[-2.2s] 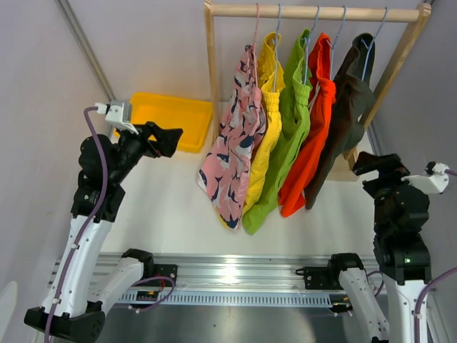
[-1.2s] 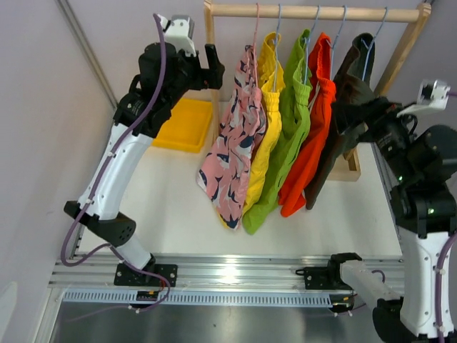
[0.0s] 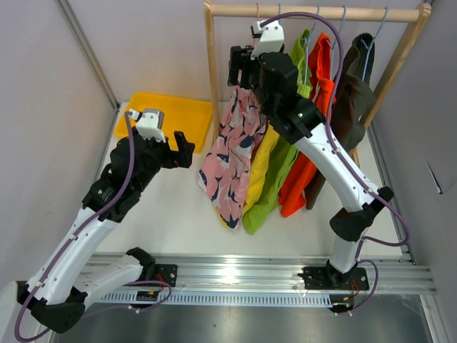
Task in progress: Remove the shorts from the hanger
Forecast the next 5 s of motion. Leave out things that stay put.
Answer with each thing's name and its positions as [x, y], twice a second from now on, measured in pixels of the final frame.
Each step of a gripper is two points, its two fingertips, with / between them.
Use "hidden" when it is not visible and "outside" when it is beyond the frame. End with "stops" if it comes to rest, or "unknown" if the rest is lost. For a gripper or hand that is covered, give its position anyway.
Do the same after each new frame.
pink patterned shorts: [233, 146] [231, 147] [230, 149] [228, 150] [229, 152] [230, 154] [231, 151] [232, 154] [232, 162] [231, 165] [222, 174]
yellow shorts: [261, 132] [261, 134] [261, 135] [259, 138] [258, 141] [258, 141] [258, 141] [258, 141] [258, 142] [257, 153] [268, 168]
lime green shorts: [285, 136] [285, 136] [285, 136] [286, 137] [286, 139] [286, 139] [286, 139] [286, 139] [286, 140] [287, 152] [295, 163]
orange shorts: [311, 130] [311, 130] [311, 130] [312, 131] [313, 132] [313, 132] [313, 132] [313, 132] [313, 133] [313, 142] [315, 144]
dark olive shorts: [344, 118] [344, 118] [344, 118] [346, 119] [347, 121] [347, 121] [347, 121] [347, 121] [347, 121] [348, 127] [348, 123]
wooden clothes rack: [307, 89] [307, 89] [307, 89] [307, 91] [308, 94] [308, 94] [308, 94] [308, 93] [308, 95] [305, 106] [295, 109]
pink wire hanger: [255, 61] [254, 61] [253, 61] [251, 61] [249, 61] [249, 61] [251, 57] [250, 55] [247, 69] [246, 109] [249, 109]
blue wire hanger: [276, 57] [276, 57] [276, 57] [276, 61] [276, 64] [276, 64] [276, 64] [276, 64] [276, 66] [276, 90] [277, 98]
blue wire hanger: [308, 56] [308, 56] [308, 56] [308, 59] [309, 63] [309, 63] [309, 63] [309, 62] [310, 65] [313, 83] [311, 86]
blue wire hanger: [333, 54] [333, 54] [333, 54] [334, 57] [336, 61] [336, 61] [336, 61] [336, 60] [336, 63] [338, 77] [331, 76]
blue wire hanger: [370, 51] [370, 51] [370, 51] [371, 55] [372, 58] [372, 58] [372, 58] [372, 57] [372, 60] [373, 69] [361, 63]
robot's left gripper: [166, 141]/[193, 145] [167, 148]/[194, 152] [168, 151]/[195, 155] [187, 134]/[214, 144] [204, 121]/[230, 139] [229, 144]/[246, 156] [238, 139]/[238, 139] [234, 170]/[234, 170] [234, 193]/[234, 193] [224, 130]/[224, 130] [228, 133]/[228, 133]
robot's right gripper: [231, 62]/[257, 60] [244, 61]/[265, 60] [245, 64]/[256, 64] [235, 60]/[247, 59] [235, 58]/[247, 57] [235, 58]/[247, 57] [236, 52]/[249, 50] [237, 47]/[248, 45] [236, 52]/[248, 50] [233, 101]/[245, 98] [229, 101]/[241, 98]

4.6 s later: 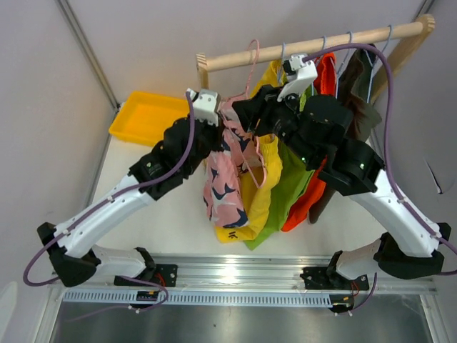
pink patterned shorts: [230, 164] [220, 176] [184, 178] [150, 171] [138, 135] [149, 98] [162, 108] [164, 115] stops
yellow shorts: [257, 156] [271, 170] [269, 166] [268, 164] [272, 164] [273, 164] [274, 164] [274, 164] [273, 164] [273, 164] [279, 160]
lime green shorts: [287, 156] [296, 164] [298, 161] [300, 160] [300, 159] [300, 159] [301, 159] stops
wooden clothes rack: [304, 109] [293, 109] stops
pink wire hanger: [246, 118] [250, 107] [256, 113] [263, 119] [260, 116] [256, 116] [257, 117] [257, 117] [258, 117] [260, 116] [262, 115]
blue wire hanger: [276, 96] [277, 99] [278, 99] [280, 100] [281, 100] [281, 100] [282, 100] [281, 100] [278, 100] [279, 100] [294, 92]
blue wire hanger: [338, 80] [330, 76] stops
blue wire hanger: [373, 71] [359, 62] stops
robot's left gripper: [224, 124]/[224, 124] [229, 142]/[229, 142] [149, 146]/[149, 146] [104, 103]/[104, 103] [109, 54]/[109, 54] [124, 8]/[124, 8] [139, 69]/[162, 61] [130, 77]/[154, 67] [132, 108]/[158, 102] [133, 127]/[159, 122] [157, 128]/[182, 134]
robot's right gripper: [234, 103]/[246, 101] [231, 98]/[242, 95] [242, 102]/[252, 100] [247, 114]/[256, 110] [237, 136]/[260, 119] [235, 160]/[254, 146] [239, 147]/[259, 128] [260, 127]/[283, 107] [268, 101]/[293, 93] [277, 101]/[278, 101] [289, 96]/[289, 96]

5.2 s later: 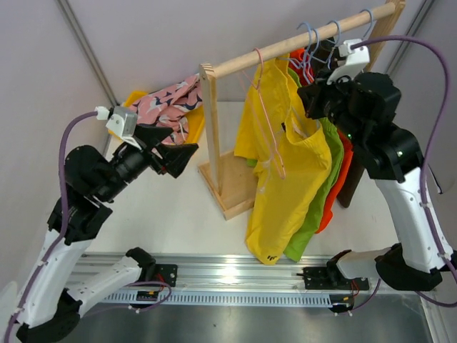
yellow shorts: [282, 159] [298, 156] [297, 158] [295, 158] [286, 174] [282, 177] [280, 194] [263, 216] [245, 224] [211, 204] [180, 163]
pink wire hanger: [264, 114] [257, 114] [256, 115] [260, 115] [257, 116] [256, 116] [254, 116] [252, 115] [257, 115] [261, 109] [265, 106]
blue wire hanger: [300, 89] [323, 96] [323, 101] [320, 105] [321, 122] [338, 144] [340, 138] [312, 106] [291, 101] [291, 102] [276, 96]
robot's left gripper: [175, 129]/[198, 143] [290, 185]/[308, 217] [315, 185]/[340, 213] [332, 199]/[332, 199] [320, 261]/[320, 261] [319, 213]/[319, 213] [329, 208]/[329, 208] [295, 279]/[295, 279] [220, 234]/[220, 234] [173, 169]/[173, 169] [140, 101]/[140, 101]
robot's right gripper: [301, 89]/[301, 89] [324, 100]/[324, 100] [323, 107]/[323, 107] [319, 108]/[319, 108] [315, 112]/[315, 112] [327, 128]/[327, 128] [347, 136]/[347, 136] [303, 96]/[303, 96] [286, 91]/[286, 91] [283, 109]/[304, 108] [288, 121]/[316, 120]

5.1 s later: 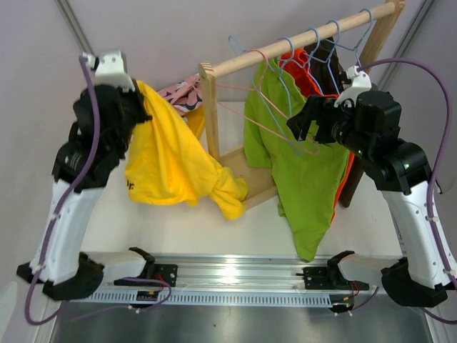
yellow shorts: [177, 159] [152, 115] [167, 115] [168, 121] stops
lime green shorts: [300, 147] [300, 147] [300, 147] [300, 147] [300, 146] [299, 146] [293, 147] [303, 143] [304, 146] [304, 148] [304, 159]
pink wire hanger: [266, 106] [263, 107] [264, 109] [261, 113] [256, 115] stops
blue wire hanger: [274, 96] [287, 97] [281, 98] [285, 101] [286, 102] [284, 100] [284, 102] [282, 102] [285, 102] [283, 102] [277, 102]
blue wire hanger: [310, 87] [310, 87] [310, 87] [310, 87] [310, 87] [309, 87] [306, 86] [330, 82] [338, 97] [337, 102] [334, 109]
robot's left gripper: [140, 94]/[140, 94] [131, 12]/[131, 12] [153, 59]/[175, 52] [145, 102]/[168, 92] [159, 143]/[183, 140] [159, 153]/[183, 150] [174, 157]/[198, 158] [251, 171]/[273, 197] [329, 202]/[349, 235] [343, 200]/[362, 229] [350, 206]/[350, 206]
robot's right gripper: [290, 121]/[318, 120] [295, 134]/[322, 132] [294, 133]/[320, 129] [305, 93]/[334, 88] [300, 74]/[323, 74] [298, 78]/[315, 79] [304, 80]/[304, 80] [325, 79]/[325, 79] [336, 96]/[336, 96] [331, 100]/[331, 100] [328, 107]/[328, 107]

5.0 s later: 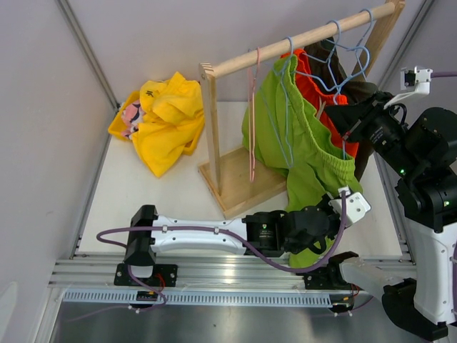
lime green shorts: [304, 156] [298, 184] [284, 175] [281, 199] [273, 212] [242, 210] [210, 194] [182, 172] [162, 126] [156, 106] [158, 113]
pink wire hanger: [253, 116] [261, 116] [250, 114] [252, 114] [259, 116] [256, 116] [255, 115] [259, 112] stops
blue wire hanger: [277, 102] [280, 102] [275, 101] [281, 102] [280, 102] [289, 101] [279, 99] [279, 101] [285, 101] stops
blue wire hanger: [334, 108] [329, 121] [333, 136] [347, 166] [327, 107] [314, 86] [307, 87] stops
robot's left gripper: [350, 206]/[350, 206] [341, 275]/[341, 275] [332, 245]/[332, 245] [317, 204]/[317, 204] [249, 248]/[249, 248] [204, 216]/[204, 216] [162, 165]/[162, 165] [138, 112]/[138, 112] [109, 12]/[109, 12] [157, 72]/[176, 63] [138, 84]/[161, 75]
robot's right gripper: [328, 107]/[328, 107] [322, 105]/[322, 105] [328, 122]/[328, 122] [344, 151]/[344, 151] [327, 90]/[327, 90] [307, 68]/[307, 68] [289, 89]/[314, 93] [319, 96]/[349, 99] [316, 119]/[344, 122] [317, 124]/[345, 125] [331, 84]/[363, 86]

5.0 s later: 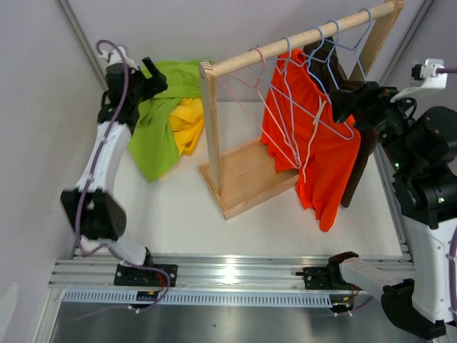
orange shorts: [313, 134] [313, 134] [313, 134] [312, 135] [309, 136] [314, 137] [323, 143] [324, 159] [324, 165] [321, 165] [311, 172]
dark olive shorts: [348, 120] [348, 120] [348, 120] [347, 120] [344, 121] [342, 120] [339, 117] [336, 116] stops
blue wire hanger: [286, 102] [285, 102] [283, 101] [279, 99] [279, 100] [277, 100] [289, 99] [285, 99] stops
blue wire hanger: [308, 87] [308, 87] [307, 87] [299, 88] [290, 93] [295, 93] [301, 93] [300, 92] [299, 92] stops
blue wire hanger: [331, 77] [331, 77] [331, 77] [331, 76] [331, 74] [339, 75] [347, 87] [346, 105] [347, 113] [348, 117] [344, 130]
robot's left gripper: [143, 88]/[165, 78] [144, 137]/[168, 132] [145, 152]/[170, 150] [147, 154]/[172, 152] [155, 155]/[179, 155] [177, 127]/[204, 136] [227, 127]/[254, 145] [289, 179]/[311, 209] [318, 206]/[340, 235] [339, 209]/[339, 209] [319, 270]/[319, 270]
robot's right gripper: [331, 89]/[364, 91] [325, 64]/[355, 68] [324, 63]/[352, 67] [319, 71]/[334, 74] [322, 73]/[322, 73] [326, 78]/[326, 78] [338, 89]/[338, 89] [335, 112]/[335, 112] [335, 114]/[335, 114] [337, 119]/[337, 119] [331, 121]/[331, 121]

